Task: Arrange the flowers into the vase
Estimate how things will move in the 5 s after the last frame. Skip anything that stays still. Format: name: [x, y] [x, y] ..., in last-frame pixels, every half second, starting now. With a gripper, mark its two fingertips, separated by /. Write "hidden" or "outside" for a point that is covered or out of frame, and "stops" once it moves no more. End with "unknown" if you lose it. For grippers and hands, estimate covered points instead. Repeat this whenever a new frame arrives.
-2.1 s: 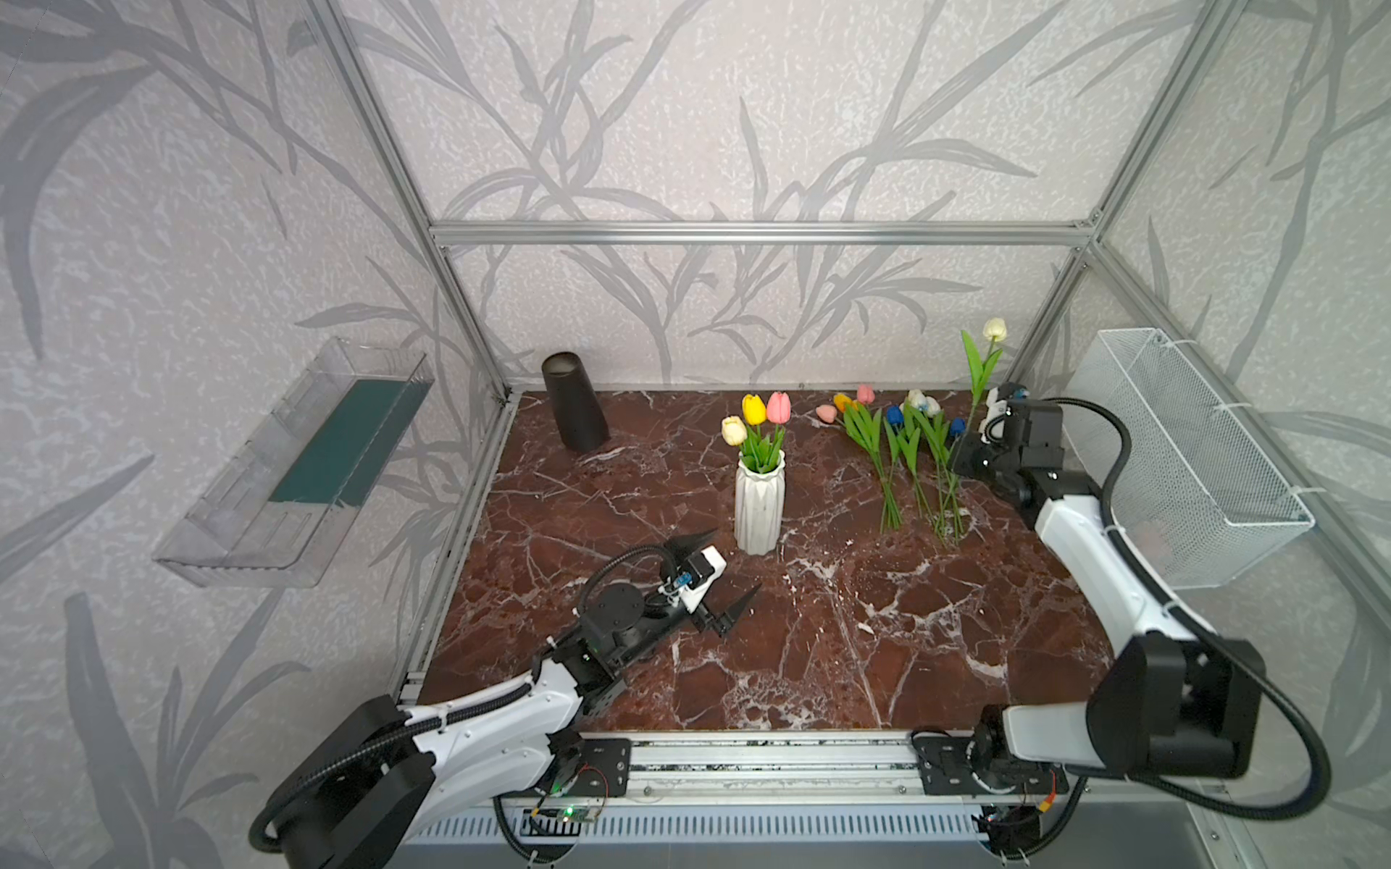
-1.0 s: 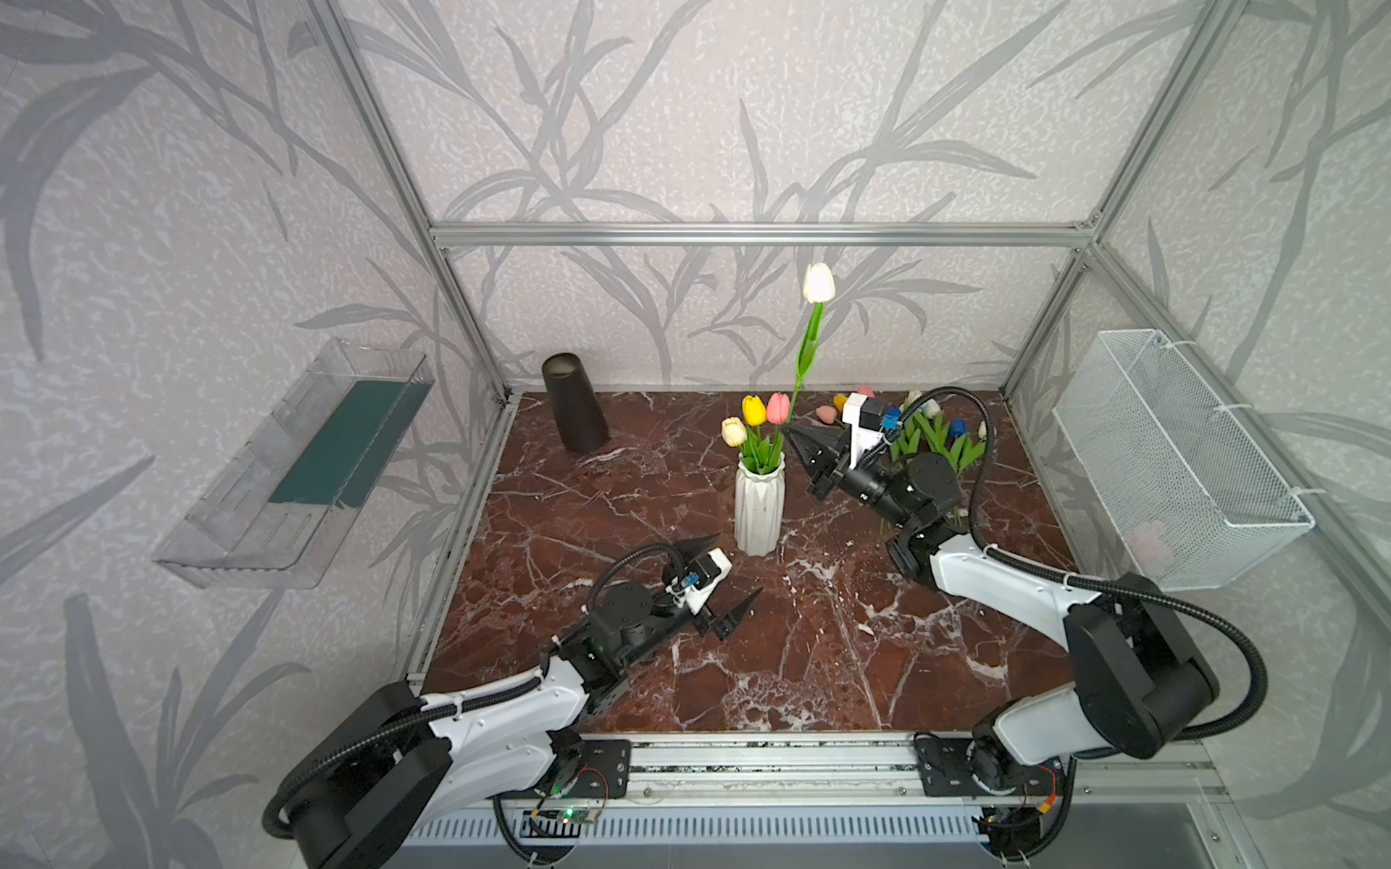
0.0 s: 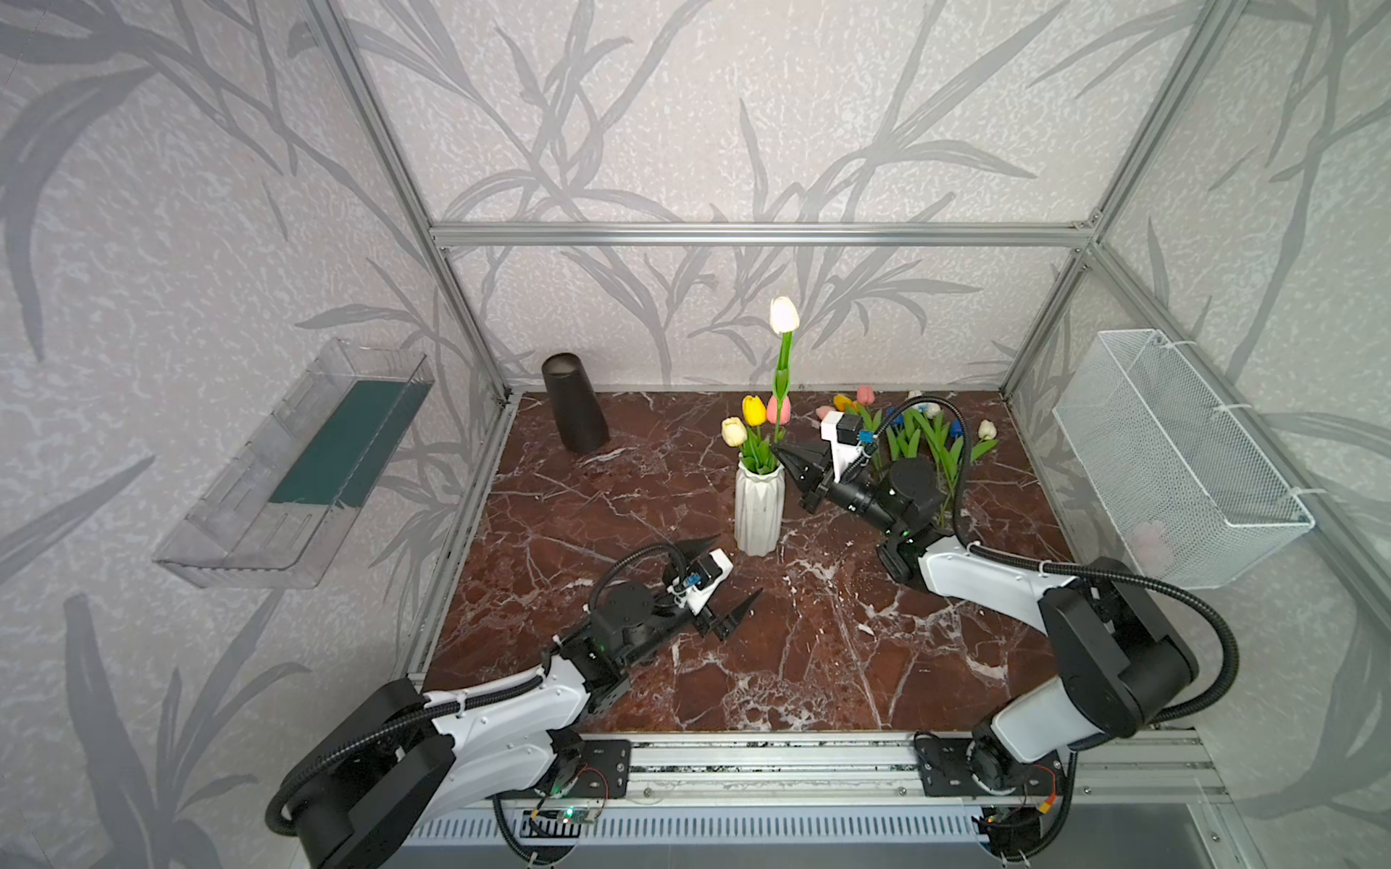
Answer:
cream tulip: [780, 382] [766, 428] [765, 450] stops
blue tulip: [908, 456] [908, 456] [908, 456] [908, 456] [908, 456] [908, 456] [908, 456] [908, 456] [909, 449] [890, 420] [853, 388]
right gripper: [772, 448]/[776, 452] [770, 460]/[774, 465] [768, 470]/[781, 463] [807, 468]/[826, 468] [882, 453]/[900, 456] [928, 460]/[944, 463] [919, 474]/[937, 480] [911, 479]/[925, 483] [906, 472]/[915, 474] [879, 452]/[885, 455] [828, 432]/[832, 437]

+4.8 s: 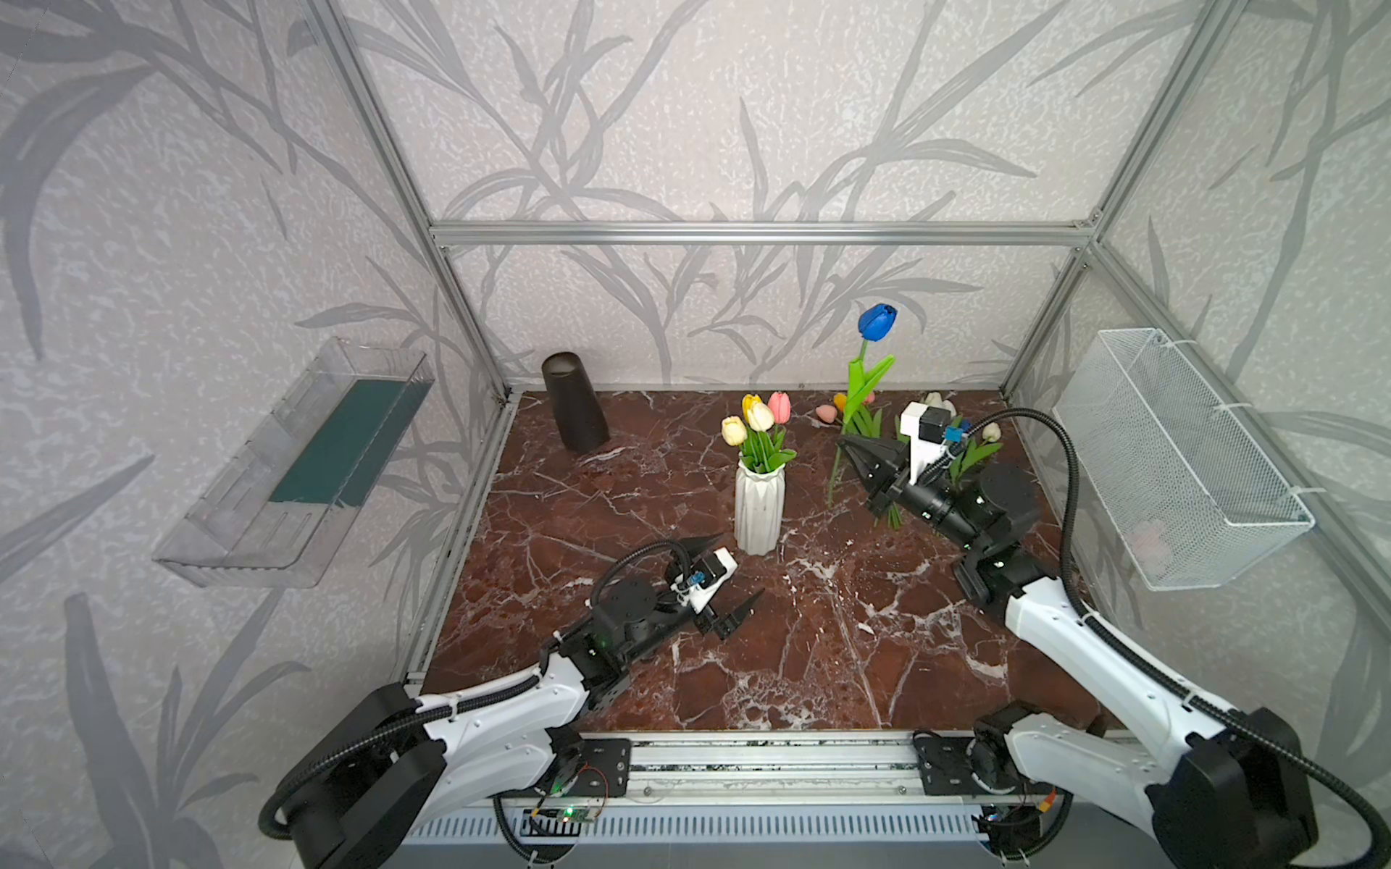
blue tulip: [859, 391] [844, 383] [830, 376] [818, 380] [807, 378] [810, 381] [801, 384] [799, 379] [799, 374] [795, 371] [783, 386]
right gripper: [837, 437]/[841, 441] [815, 426]/[819, 430] [793, 415]/[798, 419] [789, 414]/[793, 418] [784, 416]/[788, 421] [785, 421]/[790, 426] [778, 427]/[782, 431] [776, 423]/[780, 427] [775, 417]/[779, 421] [772, 415]/[776, 419] [765, 427]/[769, 431]

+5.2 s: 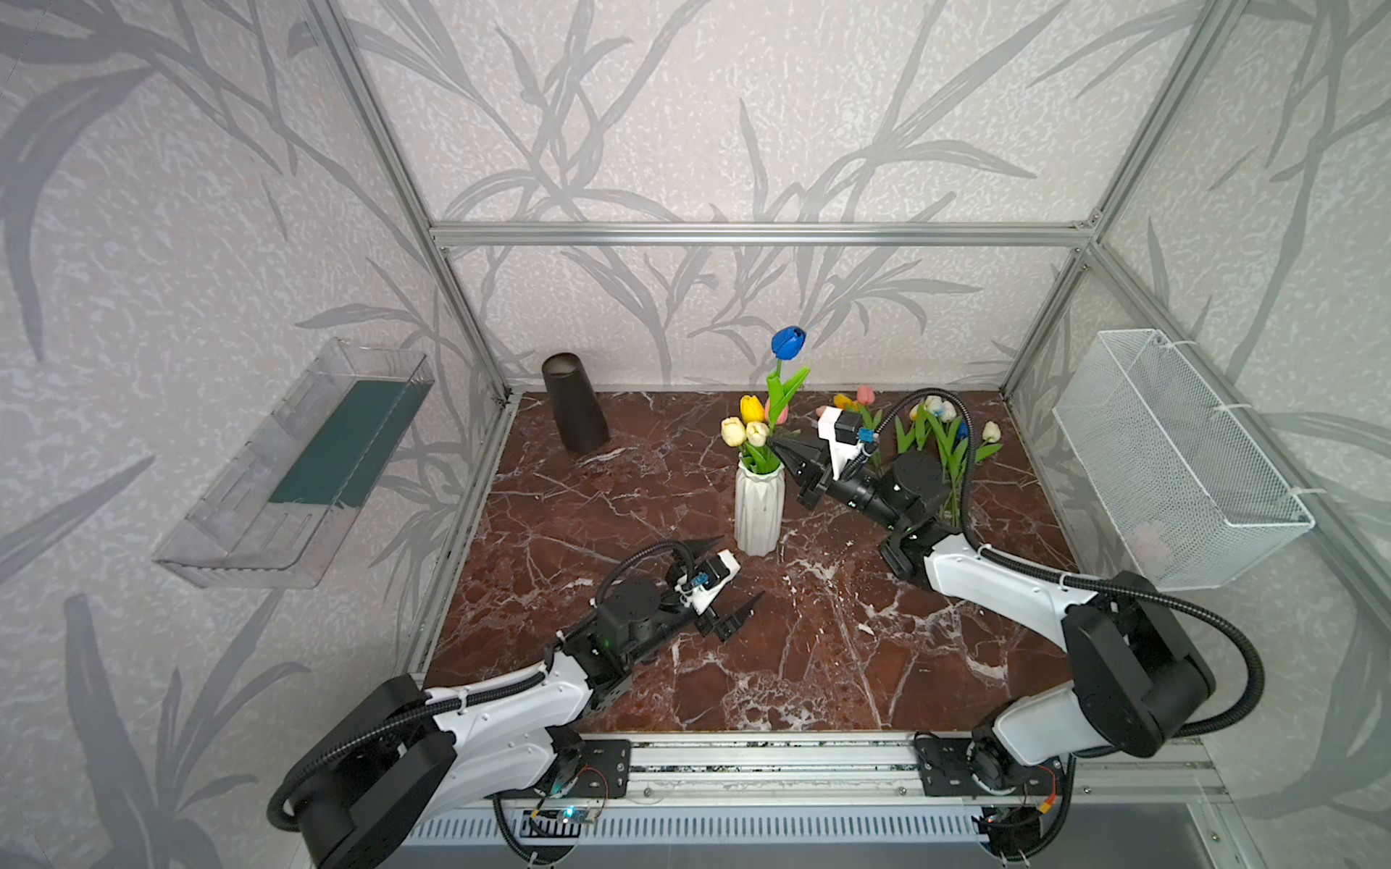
blue tulip: [780, 398] [782, 413] [782, 441] [774, 451] stops
right gripper: [765, 437]/[769, 441] [767, 450]/[772, 454] [767, 469]/[782, 463] [780, 468]/[797, 465] [801, 467]/[818, 467] [849, 464]/[864, 466] [897, 461]/[910, 465] [911, 455]/[924, 459] [918, 448]/[929, 452] stops

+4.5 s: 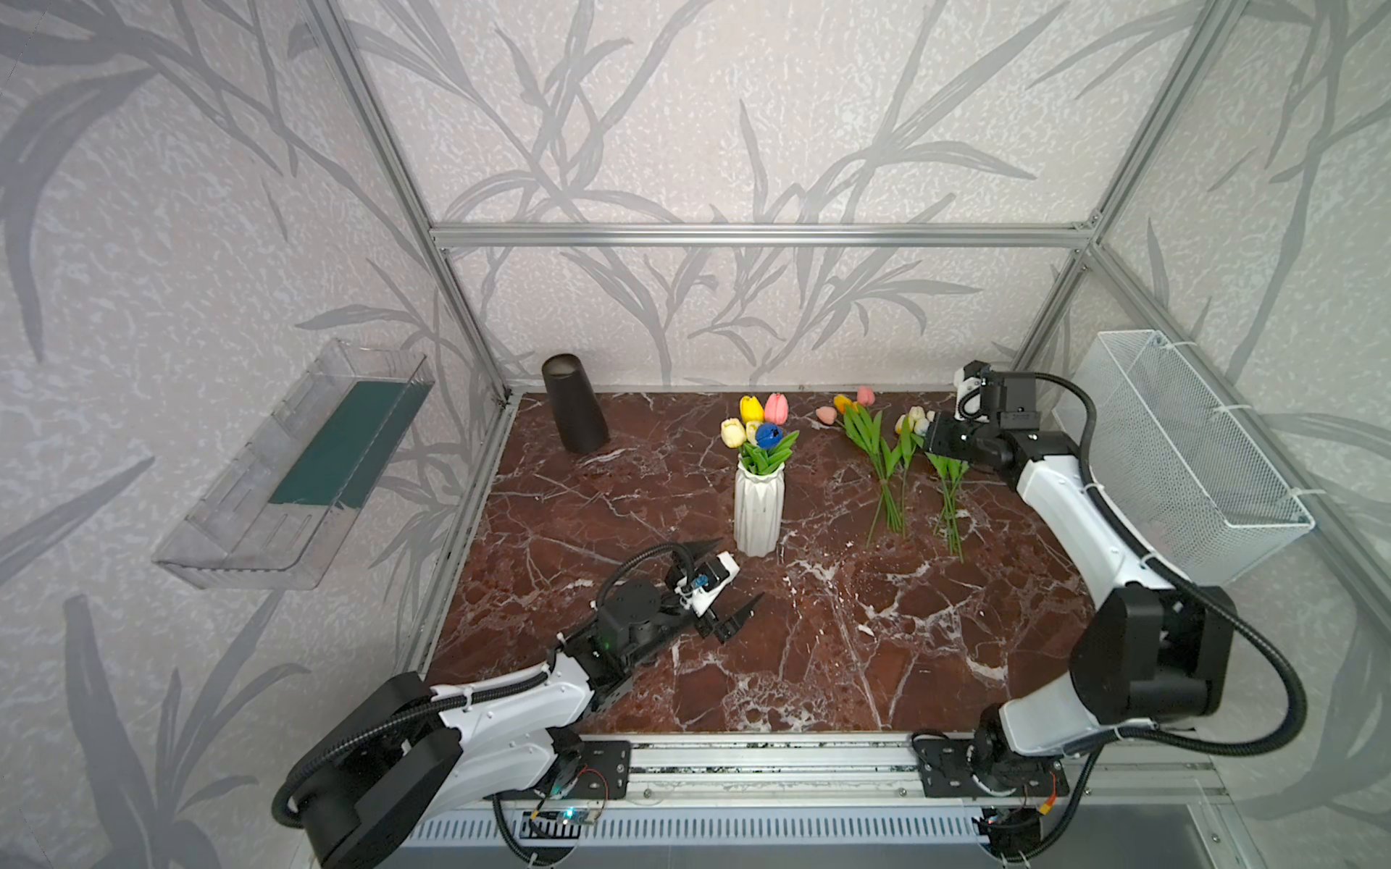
white tulip: [945, 465] [945, 465] [945, 465] [943, 462] [941, 458] [924, 436] [886, 385] [857, 352] [845, 352] [837, 360] [828, 365]
right gripper: [924, 441]/[935, 445] [924, 451]/[937, 455] [924, 461]/[939, 465] [927, 461]/[940, 464] [930, 458]/[941, 461] [914, 440]/[922, 441] [869, 398]/[876, 399] [835, 371]/[842, 371] [825, 370]/[832, 370] [820, 375]/[827, 374] [811, 378]/[817, 376]

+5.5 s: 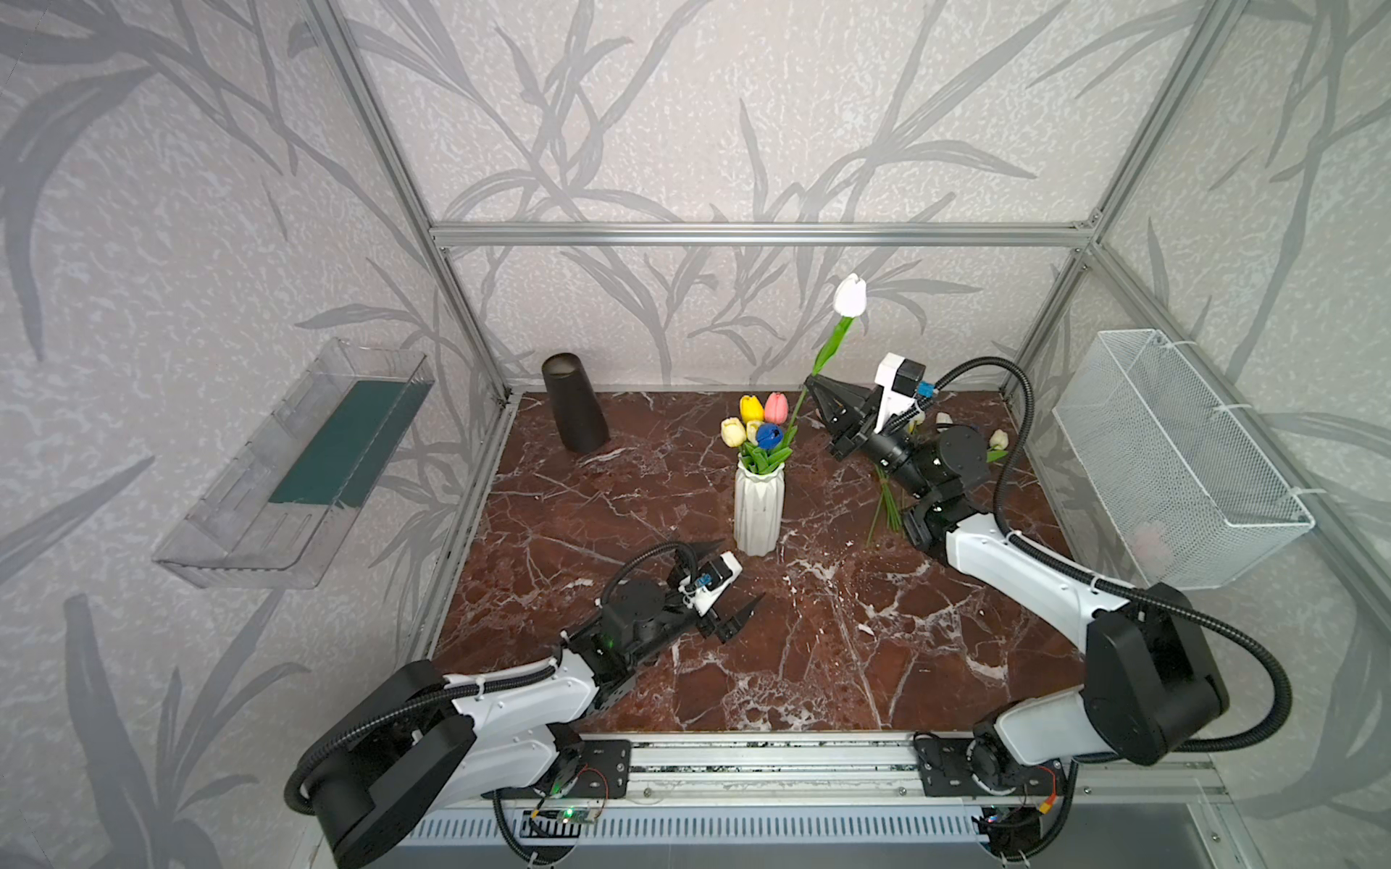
white tulip: [822, 367] [806, 371] [809, 374] [799, 386] [790, 399] [817, 378] [814, 366] [811, 355] stops
right gripper: [806, 380]/[813, 378] [791, 387]/[798, 385] [798, 387]/[804, 385] [790, 400]/[797, 398] [783, 414]/[789, 412] [806, 391]/[813, 389] [803, 382]/[809, 380] [800, 372]/[806, 370] stops

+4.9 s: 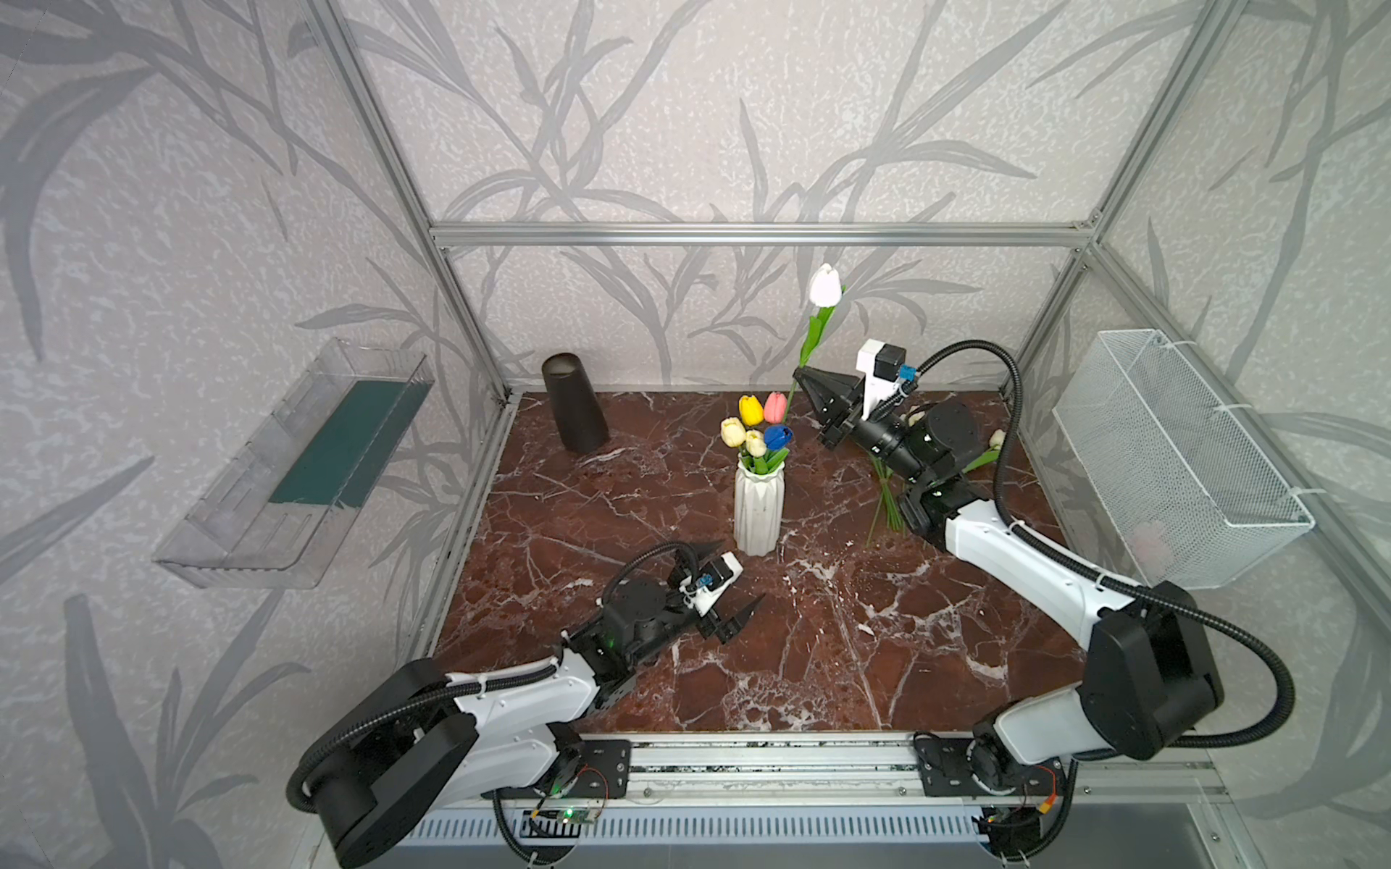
white tulip: [809, 354] [807, 355] [805, 356] [800, 353] [791, 358] [793, 365] [793, 363] [789, 354] [778, 378] [776, 393] [789, 424]
right gripper: [793, 374]/[800, 371] [792, 373]/[799, 371] [791, 372]/[798, 370] [788, 367]/[794, 365] [780, 369]/[787, 367] [782, 374]/[789, 371] [780, 374]/[787, 371] [778, 365]/[785, 363] [769, 387]/[776, 385] [769, 404]/[778, 402] [778, 424]/[798, 416]

